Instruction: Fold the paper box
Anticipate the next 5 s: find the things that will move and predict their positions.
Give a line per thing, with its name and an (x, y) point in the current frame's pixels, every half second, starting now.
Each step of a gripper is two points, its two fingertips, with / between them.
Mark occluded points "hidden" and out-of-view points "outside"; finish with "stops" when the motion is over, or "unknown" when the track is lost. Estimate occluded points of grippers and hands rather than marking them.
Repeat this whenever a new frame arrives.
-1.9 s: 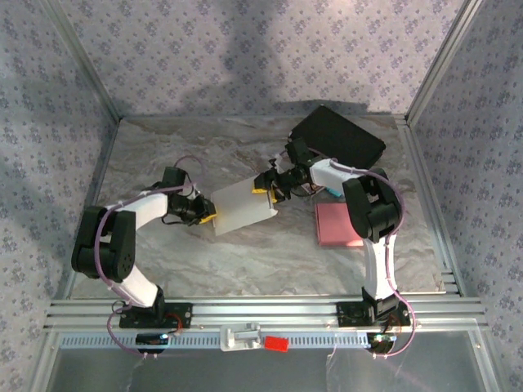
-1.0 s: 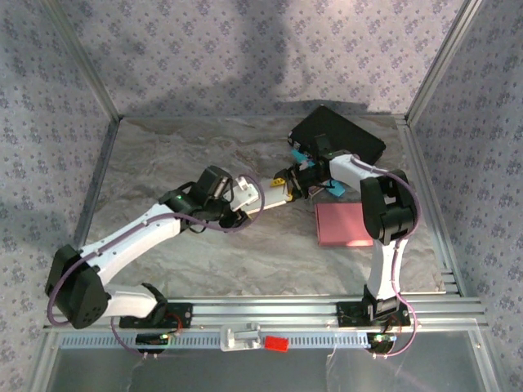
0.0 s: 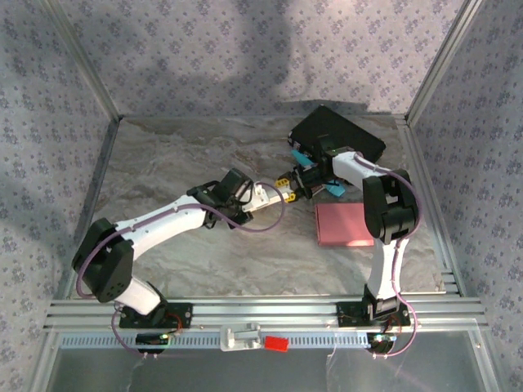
white paper box: (257, 203) (257, 201) (254, 209) (253, 212) (251, 214) (251, 215) (253, 215) (254, 217) stops
robot's left gripper: (241, 204)/(246, 215) (244, 205)/(247, 210) (239, 215)/(242, 220) (237, 215)/(240, 222) (237, 215)/(241, 222) (237, 215)/(241, 222) (240, 217)/(243, 223) stops
robot's right gripper: (274, 189)/(279, 198) (274, 186)/(281, 202) (304, 167)/(313, 180) (290, 198)/(305, 205) (278, 200)/(291, 210) (278, 199)/(288, 207) (298, 182)/(307, 181) (286, 194)/(292, 191) stops

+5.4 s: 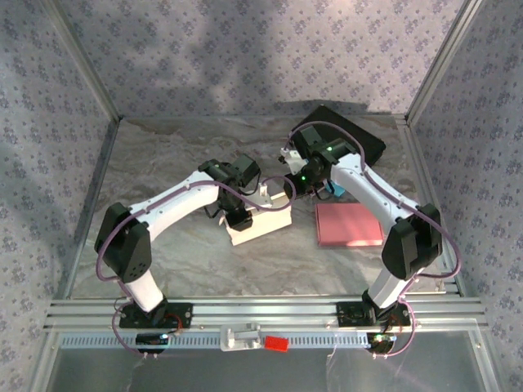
robot's left gripper: (242, 219)/(245, 226) (242, 219)/(245, 227) (242, 218)/(245, 226) (239, 215)/(244, 223) (237, 213)/(243, 221) (236, 211)/(243, 220) (233, 209)/(242, 218) (232, 211)/(241, 220) (229, 206)/(243, 216) (204, 194)/(219, 199) (199, 217)/(213, 219)
robot's right gripper: (289, 194)/(289, 194) (290, 198)/(290, 198) (291, 199)/(291, 199) (290, 200)/(290, 200) (288, 199)/(288, 199) (288, 203)/(288, 203) (285, 204)/(285, 204) (281, 205)/(282, 205) stops

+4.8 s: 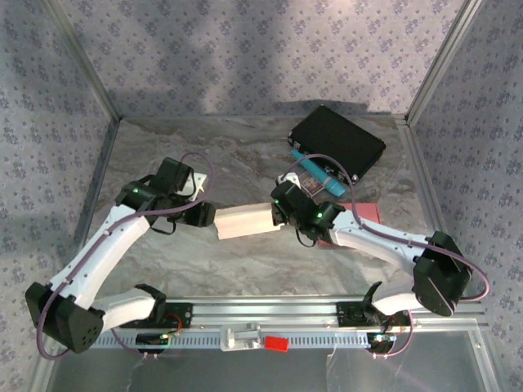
robot's left gripper: (195, 213)/(211, 216) (203, 218)/(212, 220) (207, 214)/(212, 215) (207, 213)/(212, 214) (208, 212)/(211, 213) (211, 211)/(212, 211) (213, 214)/(214, 214) (213, 212)/(214, 212) (214, 215)/(214, 215) (215, 217)/(216, 218) (220, 219)/(220, 219)
robot's right gripper: (280, 205)/(280, 204) (280, 204)/(280, 204) (280, 204)/(280, 204) (280, 204)/(280, 204) (280, 204)/(280, 204) (280, 203)/(280, 203) (280, 203)/(280, 203) (280, 203)/(281, 203) (280, 203)/(280, 203) (280, 206)/(285, 205) (294, 197)/(304, 210)

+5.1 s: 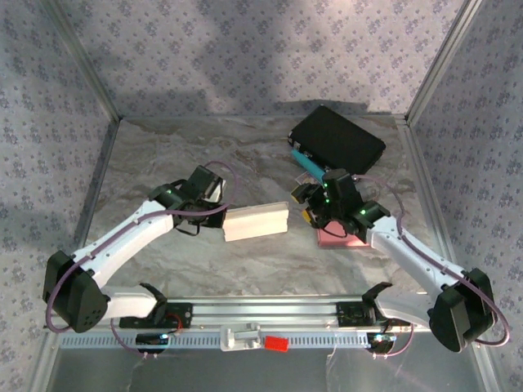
robot's left gripper: (220, 219)/(220, 219) (220, 219)/(220, 219) (219, 219)/(219, 219) (220, 219)/(220, 219) (217, 220)/(222, 221) (208, 210)/(222, 206) (214, 217)/(222, 210) (216, 221)/(222, 216) (218, 224)/(222, 220) (219, 225)/(223, 221) (228, 237)/(233, 236)
robot's right gripper: (293, 196)/(302, 212) (286, 195)/(290, 211) (288, 202)/(293, 218) (285, 204)/(289, 218) (285, 207)/(288, 216) (285, 209)/(287, 217) (285, 209)/(287, 216) (285, 210)/(288, 217) (286, 210)/(288, 218) (286, 212)/(288, 217) (296, 228)/(300, 232)

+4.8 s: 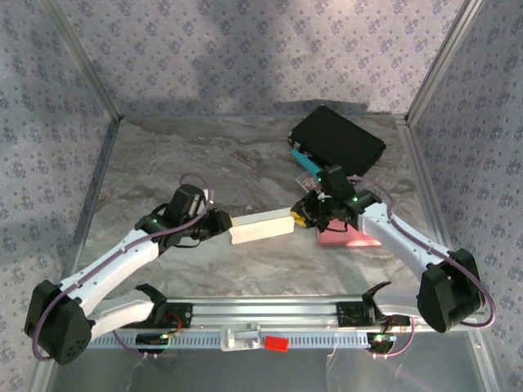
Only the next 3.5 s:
robot's left gripper: (226, 227)/(231, 224) (219, 256)/(226, 254) (178, 204)/(202, 188) (131, 206)/(162, 198) (134, 202)/(162, 196) (138, 191)/(166, 185) (142, 190)/(170, 184) (142, 189)/(170, 183)
robot's right gripper: (292, 215)/(295, 219) (304, 250)/(310, 254) (349, 186)/(379, 199) (365, 210)/(396, 217) (363, 197)/(392, 204) (357, 190)/(385, 195) (356, 183)/(384, 187) (355, 184)/(384, 188)

